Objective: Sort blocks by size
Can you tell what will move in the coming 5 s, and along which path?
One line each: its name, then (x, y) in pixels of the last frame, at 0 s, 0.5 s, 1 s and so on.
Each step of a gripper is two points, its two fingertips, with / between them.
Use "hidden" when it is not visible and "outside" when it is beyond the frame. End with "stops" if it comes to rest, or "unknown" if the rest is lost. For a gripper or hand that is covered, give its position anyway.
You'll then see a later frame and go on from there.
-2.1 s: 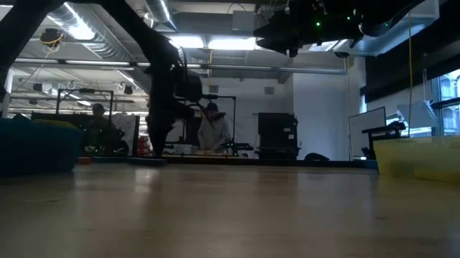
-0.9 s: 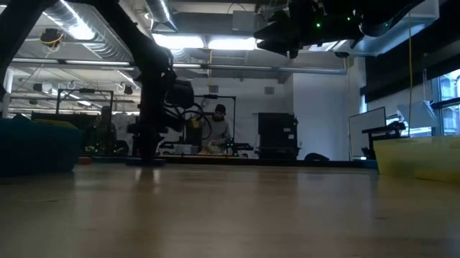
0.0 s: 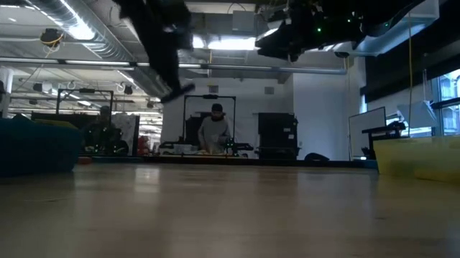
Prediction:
long blue block: (178, 93) (209, 31) (218, 9) hidden hidden hidden (331, 70) (376, 115) (408, 146) hidden hidden
robot's left gripper: (178, 98)/(178, 98) (212, 30)/(211, 27) (226, 5)/(225, 1) (234, 2)/outside (233, 7)/outside (194, 25)/(191, 16) (169, 53)/(164, 45) stops
robot's right gripper: (254, 45)/(257, 53) (239, 34)/(238, 43) (221, 17)/(220, 28) (217, 9)/(219, 19) (218, 16)/(219, 21) (257, 33)/(258, 38) (325, 81)/(331, 81) (376, 122)/(384, 120) (404, 147)/(415, 143) (398, 143)/(412, 139) (361, 118)/(375, 115)

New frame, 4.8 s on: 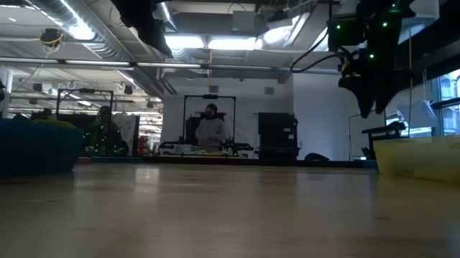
long blue block: (371, 164) (371, 164) (371, 164) (371, 164) (371, 164) (370, 165) (369, 165) (366, 165) (360, 165) (359, 166) (356, 166)
robot's right gripper: (366, 118)/(380, 114) (345, 128)/(358, 124) (343, 138)/(355, 132) (356, 154)/(369, 148) (359, 162)/(372, 154) (363, 169)/(375, 161) (362, 169)/(374, 163) (354, 169)/(368, 165) (349, 166)/(363, 163) stops

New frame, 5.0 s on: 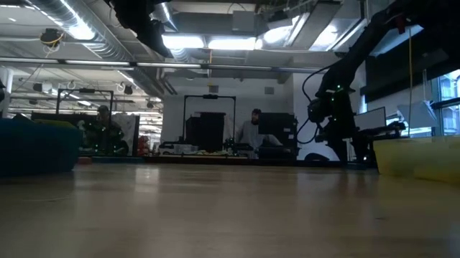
long blue block: (356, 166) (356, 166) (354, 159) (346, 133) (351, 103) (385, 105) (414, 125) hidden hidden hidden hidden
robot's left gripper: (165, 56)/(159, 48) (165, 55)/(159, 48) (166, 55)/(159, 48) (165, 55)/(159, 48) (165, 56)/(158, 48) (164, 56)/(157, 48) (165, 56)/(159, 48) (169, 53)/(163, 46) (162, 63)/(163, 62) (151, 85)/(156, 87) (143, 119)/(146, 122)
robot's right gripper: (347, 166)/(361, 164) (349, 169)/(358, 167) (347, 166)/(354, 165) (340, 135)/(347, 135) (346, 104)/(352, 104) (369, 100)/(374, 101) (414, 128)/(420, 127) (417, 135)/(429, 133) (339, 106)/(350, 110) (285, 57)/(292, 65) (262, 6)/(262, 19)

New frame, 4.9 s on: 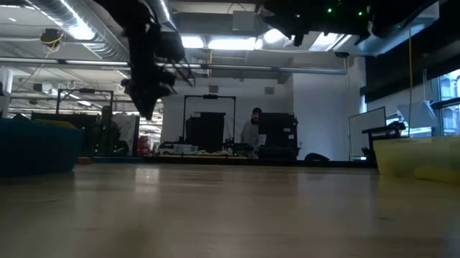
long blue block: (130, 160) (130, 160) (131, 160) (142, 161) (168, 164) (172, 165) (176, 166) (179, 167) (180, 166) (180, 166) (173, 166)
robot's left gripper: (144, 115)/(148, 118) (142, 137)/(143, 137) (132, 153)/(133, 153) (145, 160)/(145, 160) (169, 166)/(169, 166) (185, 130)/(185, 130) (191, 146)/(178, 149) (188, 159)/(170, 162) (189, 163)/(176, 166) (184, 162)/(181, 163) (181, 159)/(175, 161)
robot's right gripper: (263, 8)/(264, 21) (259, 8)/(259, 22) (259, 10)/(259, 24) (258, 12)/(258, 26) (258, 14)/(258, 28) (257, 17)/(258, 31) (257, 20)/(258, 33) stops

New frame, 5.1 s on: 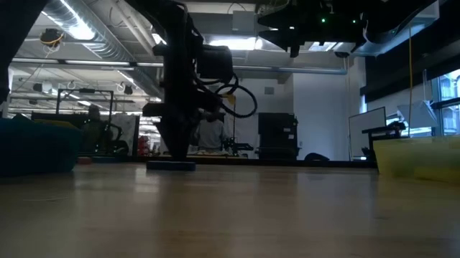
long blue block: (171, 166) (166, 166) (165, 166) (175, 104) (187, 34) (194, 9) (200, 7) (205, 5) (204, 4) (214, 5) (263, 26)
robot's left gripper: (182, 156)/(175, 158) (171, 169)/(166, 171) (168, 173)/(164, 175) (185, 116)/(182, 116) (196, 34)/(196, 31) (202, 3)/outside (208, 6)/(208, 1) outside outside (207, 11)/(206, 2) (169, 63)/(167, 56)
robot's right gripper: (257, 22)/(258, 35) (257, 22)/(258, 35) (257, 22)/(258, 35) (257, 22)/(258, 35) (255, 22)/(255, 34) (223, 21)/(222, 33) (205, 13)/(206, 25) outside/(201, 10) (195, 6)/(197, 15) (201, 10)/(202, 16) (254, 46)/(257, 49)

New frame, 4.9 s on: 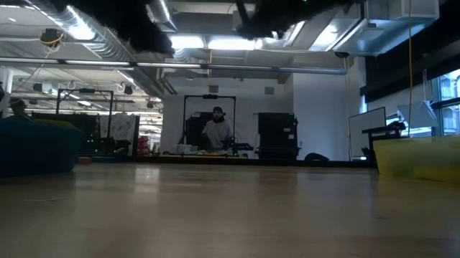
long blue block: (241, 9) (321, 73) (385, 115) hidden hidden hidden hidden hidden hidden hidden hidden
dark teal block: (103, 159) (103, 159) (103, 159) (103, 159) (103, 159) (103, 159) (103, 159) (103, 159) (106, 160) (133, 162) (162, 165)
robot's left gripper: (176, 49)/(174, 42) (159, 87)/(156, 83) (161, 86)/(158, 81) (161, 86)/(159, 81) (157, 84)/(163, 82) (143, 98)/(151, 101) (141, 122)/(143, 123) (118, 144)/(118, 144) (106, 156)/(107, 156) (128, 158)/(128, 158) (155, 161)/(155, 161)
robot's right gripper: (234, 30)/(236, 34) (320, 84)/(325, 84) (396, 125)/(404, 122) (417, 140)/(427, 135) (365, 114)/(378, 110) (280, 76)/(292, 76) (250, 15)/(256, 22) (245, 14)/(248, 21) stops

